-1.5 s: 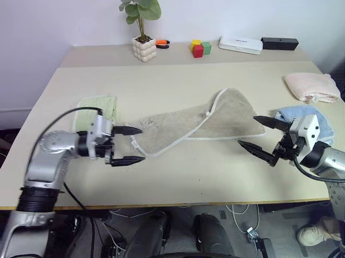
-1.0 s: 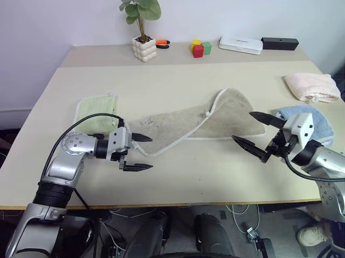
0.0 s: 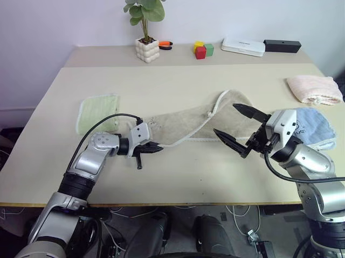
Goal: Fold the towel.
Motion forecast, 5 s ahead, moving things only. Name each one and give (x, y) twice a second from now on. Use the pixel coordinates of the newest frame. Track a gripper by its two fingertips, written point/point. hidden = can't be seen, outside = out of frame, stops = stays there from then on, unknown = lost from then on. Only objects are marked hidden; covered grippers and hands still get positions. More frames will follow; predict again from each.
beige towel: (199, 122) (185, 136) (171, 150) (172, 152) (176, 153) (180, 160) (182, 160) (183, 160) (184, 160) (189, 133) (180, 70)
left gripper: (160, 144)/(163, 148) (133, 168)/(137, 175) (107, 192)/(111, 201) (128, 174)/(131, 179) (132, 166)/(135, 171) (131, 163)/(135, 169) (133, 164)/(136, 169) (134, 164)/(138, 169) (134, 163)/(139, 168) (129, 120)/(133, 123) (107, 43)/(110, 45)
right gripper: (232, 104)/(213, 129) (231, 101)/(213, 124) (230, 98)/(213, 119) (221, 114)/(208, 121) (231, 132)/(227, 134) (231, 147)/(228, 154) (239, 110)/(229, 128) (234, 110)/(225, 122) (226, 123)/(221, 128) (234, 102)/(231, 105) (257, 42)/(254, 44)

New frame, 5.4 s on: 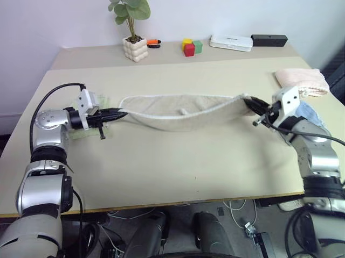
beige towel: (185, 111) (189, 122) (189, 127) (187, 124) (187, 126) stops
left gripper: (125, 110)/(128, 113) (121, 127)/(126, 132) (120, 125)/(125, 129) (124, 111)/(128, 115) (126, 112)/(133, 121) (128, 107)/(132, 112) (133, 103)/(135, 105) (136, 109)/(139, 110) (136, 107)/(147, 111) (138, 103)/(151, 113) (140, 104)/(151, 117)
right gripper: (247, 97)/(244, 99) (258, 106)/(253, 109) (262, 106)/(258, 109) (253, 102)/(249, 105) (252, 102)/(242, 110) (257, 95)/(251, 99) (253, 97)/(250, 100) (245, 108)/(242, 111) (253, 110)/(241, 109) (257, 118)/(244, 114) (253, 122)/(245, 120)

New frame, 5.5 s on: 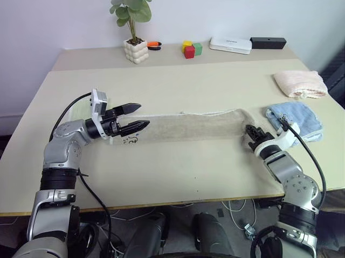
beige towel: (185, 127) (184, 127) (176, 127) (171, 127) (171, 128) (171, 128) (171, 128) (171, 128) (172, 128) (175, 128) (182, 127)
left gripper: (141, 105)/(150, 121) (138, 105)/(147, 122) (135, 107)/(145, 124) (132, 107)/(143, 124) (134, 109)/(145, 124) (136, 111)/(147, 125) (138, 128)/(142, 135) (135, 136)/(132, 146) (128, 133)/(124, 149) (131, 126)/(132, 142) (146, 118)/(148, 125)
right gripper: (249, 126)/(246, 126) (234, 126)/(230, 128) (203, 129)/(199, 132) (183, 132)/(179, 136) (188, 125)/(184, 128) (192, 118)/(189, 120) (192, 114)/(182, 124) (203, 107)/(190, 127) (216, 110)/(207, 135) (221, 110)/(211, 134) (240, 113)/(228, 135)

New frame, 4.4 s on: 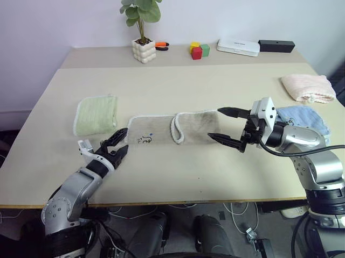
beige towel: (174, 128) (181, 127) (190, 125) (205, 124) (206, 126) (205, 126) (205, 127) (203, 127) (200, 128) (197, 127) (208, 123)
left gripper: (128, 128)/(128, 145) (143, 120)/(144, 129) (170, 115)/(172, 118) (220, 126)/(223, 128) (224, 131)/(230, 140) (218, 116)/(227, 129) (204, 109)/(208, 114) (195, 113)/(197, 114) (183, 106)/(194, 110) (165, 101)/(179, 113) (154, 101)/(164, 118)
right gripper: (217, 110)/(208, 134) (236, 112)/(225, 135) (254, 113)/(241, 135) (270, 112)/(253, 133) (271, 107)/(252, 129) (268, 89)/(246, 107) (230, 99)/(220, 105) (216, 113)/(213, 115) (228, 114)/(216, 113) (218, 121)/(210, 122) (213, 128)/(216, 132)

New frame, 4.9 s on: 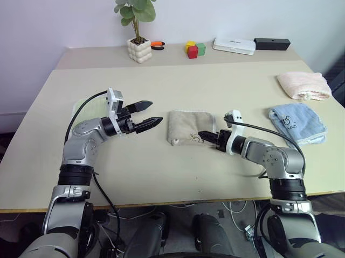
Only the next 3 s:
beige towel: (192, 128) (271, 105) (315, 97) (305, 108) (298, 112) stops
left gripper: (153, 102)/(163, 118) (159, 98)/(167, 117) (164, 99)/(169, 120) (165, 103)/(170, 124) (166, 103)/(172, 124) (169, 101)/(176, 122) (172, 100)/(180, 120)
right gripper: (198, 133)/(201, 137) (276, 110)/(275, 114) (318, 100)/(315, 105) (306, 112)/(303, 117) (297, 119)/(295, 125) (305, 114)/(303, 125) (321, 112)/(315, 125)

